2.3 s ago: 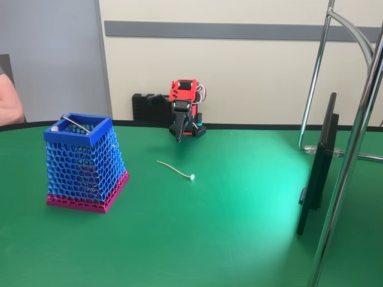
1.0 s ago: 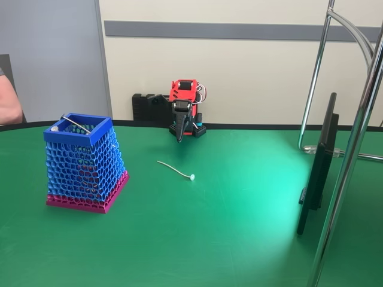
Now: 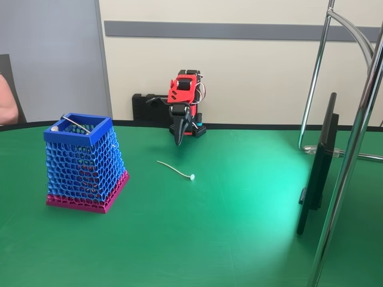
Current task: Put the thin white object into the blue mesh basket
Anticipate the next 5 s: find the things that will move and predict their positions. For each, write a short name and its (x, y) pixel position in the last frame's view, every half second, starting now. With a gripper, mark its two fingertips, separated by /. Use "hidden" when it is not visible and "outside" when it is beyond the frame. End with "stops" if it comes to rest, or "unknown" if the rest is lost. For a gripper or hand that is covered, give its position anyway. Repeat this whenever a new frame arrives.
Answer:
gripper: (178, 146)/(178, 146) (177, 145)/(177, 145) (175, 147)/(175, 147) (176, 148)/(176, 148) (181, 152)/(181, 152) (181, 154)/(181, 154) (181, 158)/(181, 158) (185, 162)/(181, 164) (185, 167)/(180, 168) (186, 169)/(182, 171) (187, 171)/(182, 173)

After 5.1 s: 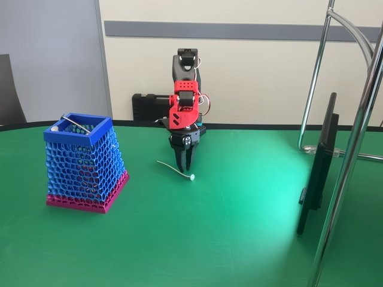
thin white stick with round head: (177, 170) (177, 170) (177, 170) (177, 170) (178, 170) (178, 168) (177, 159) (167, 134) (144, 108) (115, 102) (99, 111)
gripper: (187, 171)/(182, 173) (188, 174)/(184, 177) (190, 176)/(185, 178) (189, 177)/(185, 180) (189, 177)/(188, 178) (190, 177)/(189, 177) (190, 164)/(190, 164) (185, 138)/(185, 138) (168, 101)/(168, 101) (121, 91)/(121, 91) (96, 98)/(95, 97)

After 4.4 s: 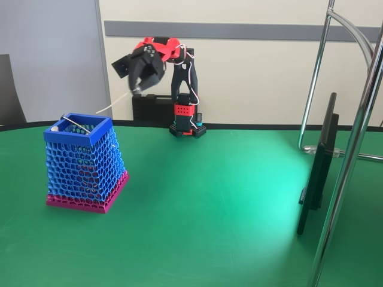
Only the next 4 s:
thin white stick with round head: (118, 100) (102, 109) (90, 116) (77, 120) (72, 121) stops
gripper: (132, 91)/(132, 91) (98, 92)/(97, 92) (89, 113)/(88, 112) (79, 103)/(63, 88) (94, 95)/(78, 78) (138, 102)/(128, 89) (160, 126)/(156, 118) (175, 142)/(172, 136) (181, 143)/(180, 138)

